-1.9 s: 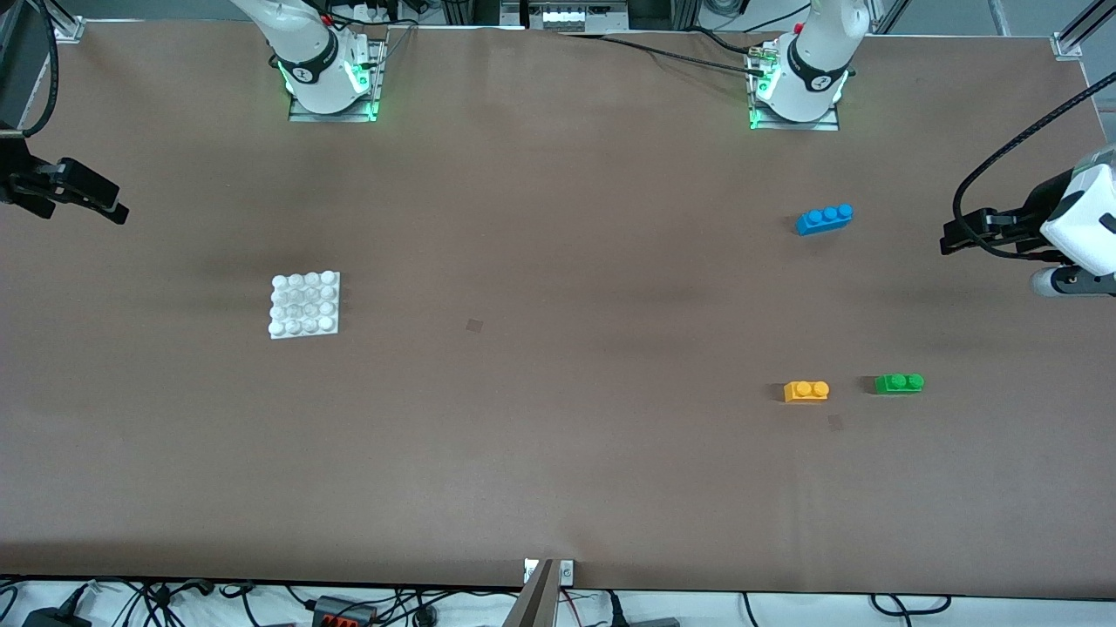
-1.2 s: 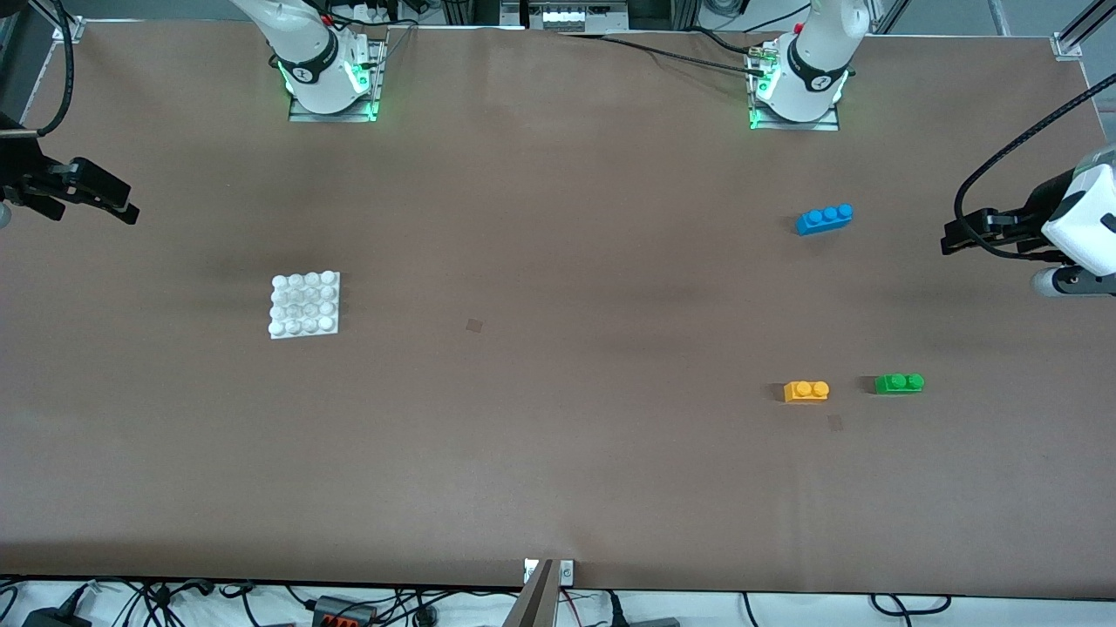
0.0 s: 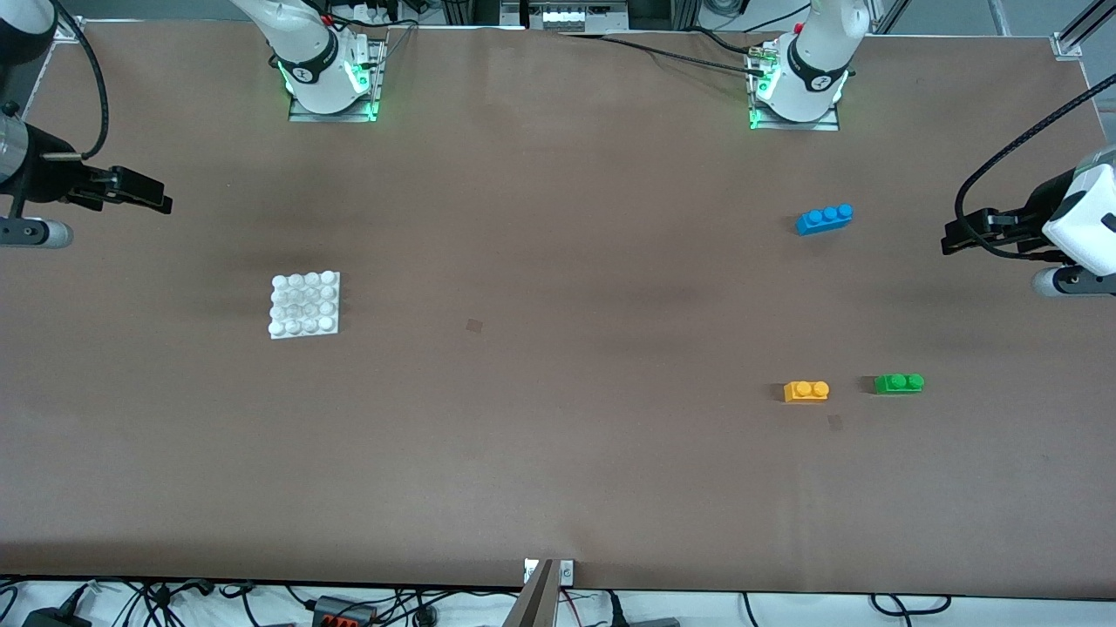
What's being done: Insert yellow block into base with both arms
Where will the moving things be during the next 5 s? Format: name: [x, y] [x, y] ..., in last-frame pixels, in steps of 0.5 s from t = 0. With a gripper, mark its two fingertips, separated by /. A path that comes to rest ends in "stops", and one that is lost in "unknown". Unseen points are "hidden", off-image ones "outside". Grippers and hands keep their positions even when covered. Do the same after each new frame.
white studded base plate: [305, 305] [305, 305] [305, 305] [305, 305] [305, 305] [307, 305] [308, 305] [317, 304] [327, 304] [336, 304] [345, 303]
robot's left gripper: [945, 248]/[1014, 247] [945, 248]/[1014, 247] [945, 248]/[1014, 247] [916, 276]/[980, 276] [829, 373]/[881, 373] [808, 392]/[856, 388] [801, 403]/[848, 400] [788, 396]/[835, 396] stops
robot's right gripper: [104, 205]/[167, 207] [158, 245]/[214, 245] [229, 292]/[276, 292] [261, 302]/[305, 303] [267, 306]/[307, 305] [271, 308]/[298, 306] [272, 307]/[298, 305] [310, 308]/[335, 302] stops

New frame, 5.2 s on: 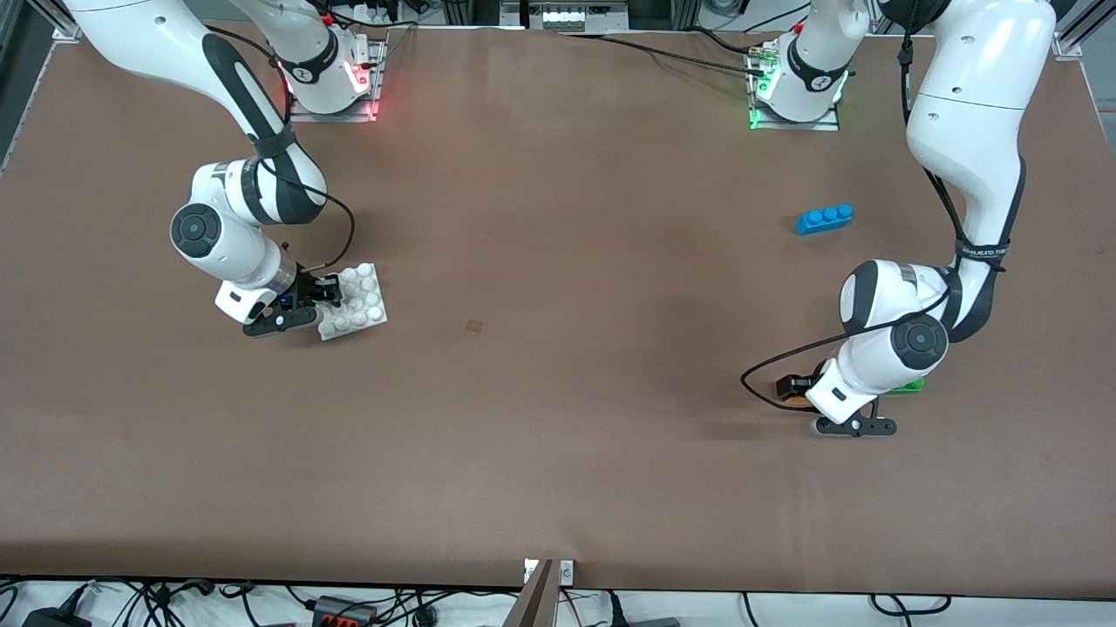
white studded base plate: [349, 303] [405, 306] [458, 298] [500, 296] [538, 294] [565, 292] [577, 291] stops
yellow block: [802, 392] [802, 390] [802, 390] [802, 390] [803, 391] [806, 391] [802, 389] [792, 382] [791, 378] [789, 374] [771, 361]
robot's left gripper: [783, 396]/[826, 397] [785, 397]/[824, 397] [785, 396]/[824, 397] [787, 397]/[822, 397] [788, 397]/[823, 398] [789, 395]/[824, 395] [785, 391]/[820, 392] [777, 385]/[812, 387] [775, 382]/[810, 383] [778, 379]/[813, 380] [753, 364]/[789, 363]
robot's right gripper: [313, 308]/[335, 303] [331, 312]/[353, 308] [423, 305]/[444, 301] [465, 300]/[487, 298] [516, 293]/[537, 293] [544, 293]/[566, 295] [544, 293]/[566, 295] [547, 289]/[568, 292] [548, 282]/[570, 285] [507, 285]/[539, 291] [365, 268]/[422, 272]

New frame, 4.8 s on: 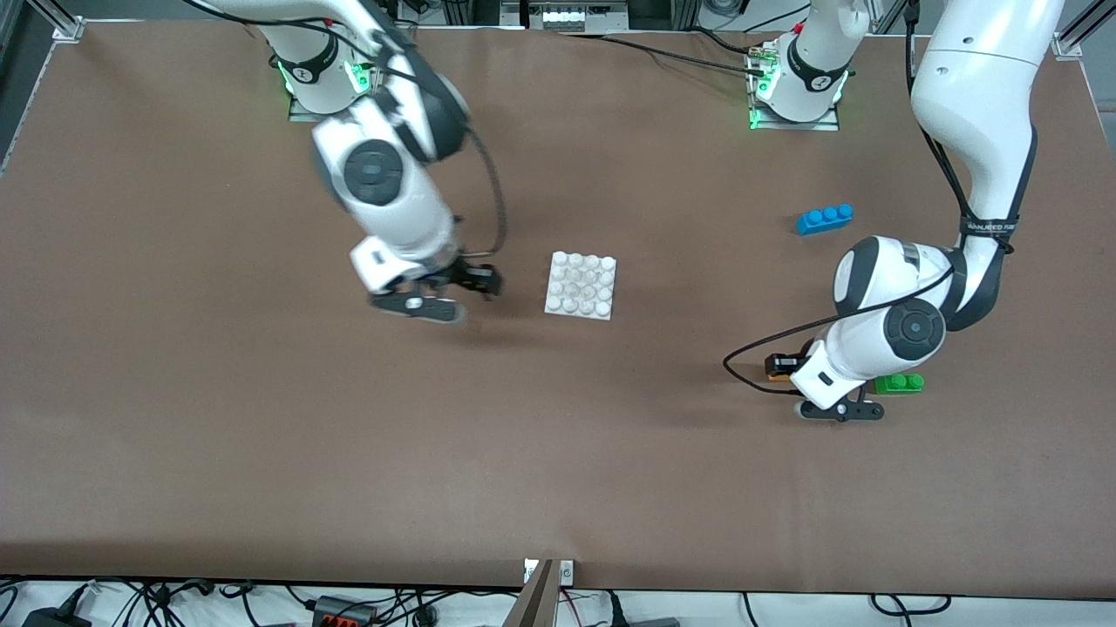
yellow block: [786, 369] [752, 352] hidden hidden hidden hidden hidden [584, 273] stops
robot's left gripper: [770, 372]/[806, 373] [734, 352]/[770, 352] [656, 308]/[692, 309] [602, 290]/[636, 289] [579, 274]/[612, 274] [569, 272]/[601, 273] [567, 272]/[599, 273] [566, 276]/[597, 277] [566, 277]/[612, 276] [630, 317]/[681, 313] [711, 349]/[765, 354]
robot's right gripper: [431, 285]/[481, 294] [272, 227]/[335, 225] [136, 220]/[203, 216] [48, 225]/[119, 232] [62, 211]/[131, 215] [75, 203]/[144, 204] [92, 189]/[160, 190] [106, 195]/[171, 194] [107, 195]/[172, 193] stops

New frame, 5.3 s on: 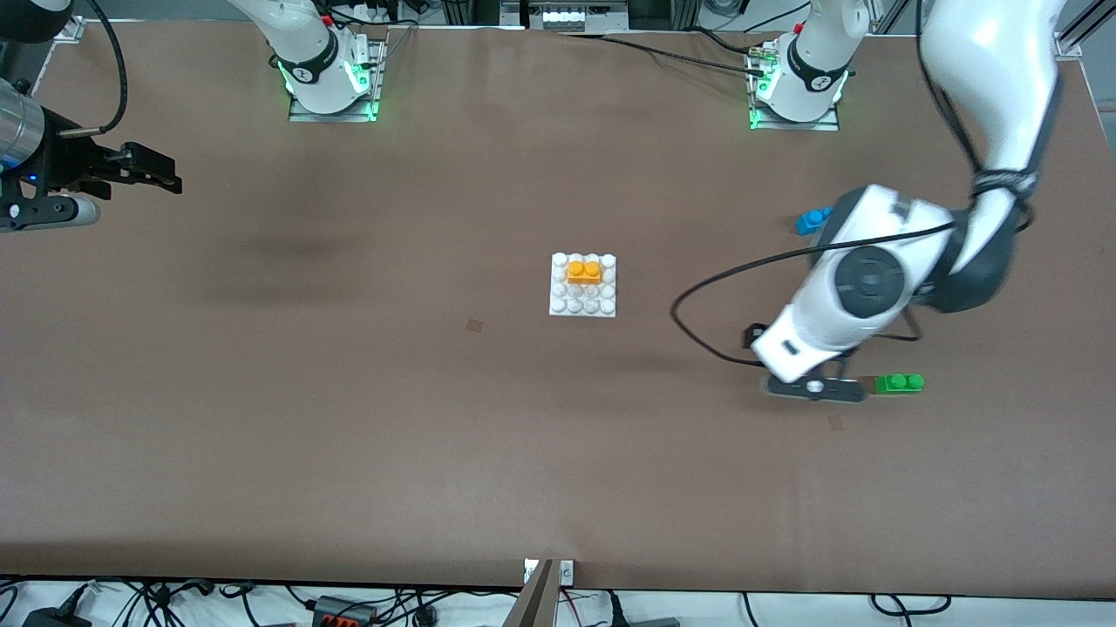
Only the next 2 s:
robot's left gripper: [755, 349]/[811, 354] [878, 307]/[944, 311] [936, 260]/[1009, 258] [934, 265]/[1005, 253] [924, 265]/[988, 253]
robot's right gripper: [112, 193]/[177, 187] [114, 194]/[178, 188] [114, 194]/[178, 188] [103, 193]/[169, 188] [88, 197]/[157, 192]

